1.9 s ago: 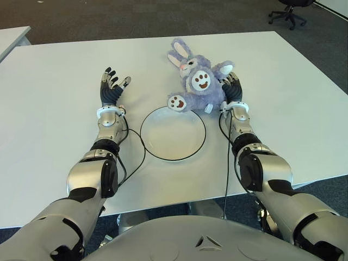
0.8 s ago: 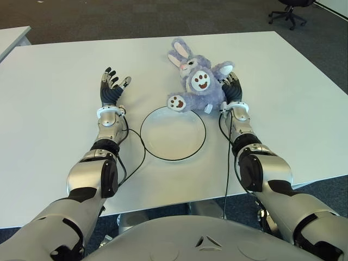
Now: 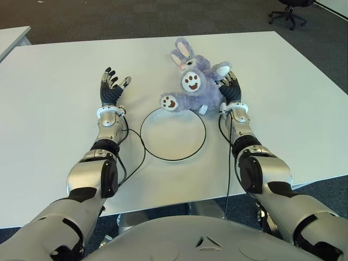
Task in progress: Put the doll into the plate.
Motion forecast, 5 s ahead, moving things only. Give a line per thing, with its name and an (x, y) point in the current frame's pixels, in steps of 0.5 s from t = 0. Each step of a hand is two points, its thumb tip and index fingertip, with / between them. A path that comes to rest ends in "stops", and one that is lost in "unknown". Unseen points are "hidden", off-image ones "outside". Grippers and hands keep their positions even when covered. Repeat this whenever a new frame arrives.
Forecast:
right robot hand: (216, 82)/(228, 70) (215, 82)/(227, 68) (214, 82)/(226, 67) (213, 83)/(225, 68) (212, 83)/(225, 68) (212, 83)/(225, 68) (211, 82)/(224, 67) (210, 81)/(222, 63) (208, 79)/(220, 58) (214, 73)/(227, 49) (217, 71)/(231, 47)

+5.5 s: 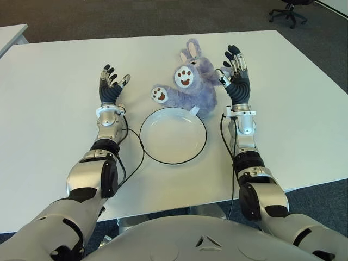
purple plush rabbit: (194, 84) (194, 84) (194, 84) (193, 84) (191, 84) (190, 84) (189, 83) (187, 83) (185, 83) stops
right robot hand: (217, 70)/(233, 46) (216, 71)/(233, 46) (217, 70)/(232, 47) (216, 69)/(229, 48) (215, 68)/(228, 48) (213, 68)/(223, 49) (208, 71)/(217, 52) (204, 72)/(212, 53) (199, 72)/(207, 54) (196, 73)/(202, 56) (196, 74)/(198, 59)

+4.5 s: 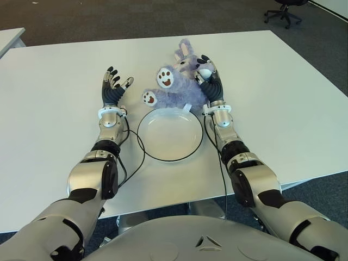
right robot hand: (196, 73)/(202, 56) (196, 74)/(198, 59) (198, 75)/(196, 64) (200, 75)/(195, 67) (200, 74)/(195, 68) (201, 74)/(196, 68) (201, 73)/(197, 68) (202, 73)/(197, 68) (202, 73)/(198, 67) (204, 72)/(199, 67) (205, 71)/(200, 66)

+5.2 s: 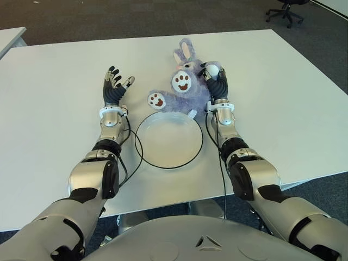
purple plush rabbit: (190, 84) (190, 83) (191, 82) (193, 80) (194, 77) (196, 74) (198, 68) (199, 63) (201, 56) (204, 52) (206, 52)
right robot hand: (205, 70)/(201, 65) (207, 69)/(202, 64) (208, 67)/(203, 63) (210, 64)/(205, 59) (212, 61)/(207, 56) (214, 58)/(210, 52) (216, 52)/(211, 47) (218, 46)/(214, 40) (223, 38)/(218, 32) (226, 34)/(222, 26) (229, 36)/(224, 27)

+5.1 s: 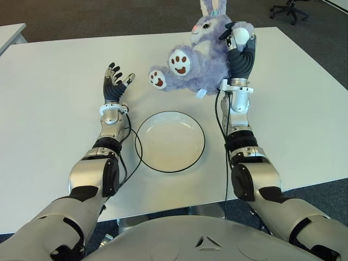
purple plush rabbit: (206, 52) (206, 55) (206, 60) (206, 60) (206, 61) (207, 61) (208, 60) (207, 59) (204, 60) (199, 63) (190, 66)
right robot hand: (229, 36)/(225, 27) (229, 41)/(222, 33) (227, 45)/(219, 40) (228, 45)/(219, 40) (228, 46)/(219, 41) (230, 47)/(220, 41) (231, 46)/(221, 40) (231, 45)/(221, 38) (227, 47)/(217, 40) (221, 49)/(210, 43) (211, 52)/(201, 46)

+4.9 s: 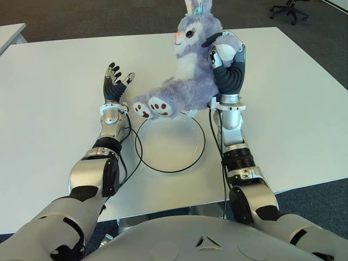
purple plush rabbit: (192, 65) (184, 71) (175, 80) (172, 86) (171, 92) (169, 95) (167, 98) stops
right robot hand: (213, 51)/(202, 46) (204, 55)/(194, 47) (194, 62)/(181, 55) (189, 69)/(176, 62) (186, 75)/(174, 69) (183, 78)/(172, 73) (181, 82)/(171, 80) (180, 82)/(169, 78) (180, 83)/(168, 78) (180, 84)/(168, 80) (179, 85)/(169, 81)

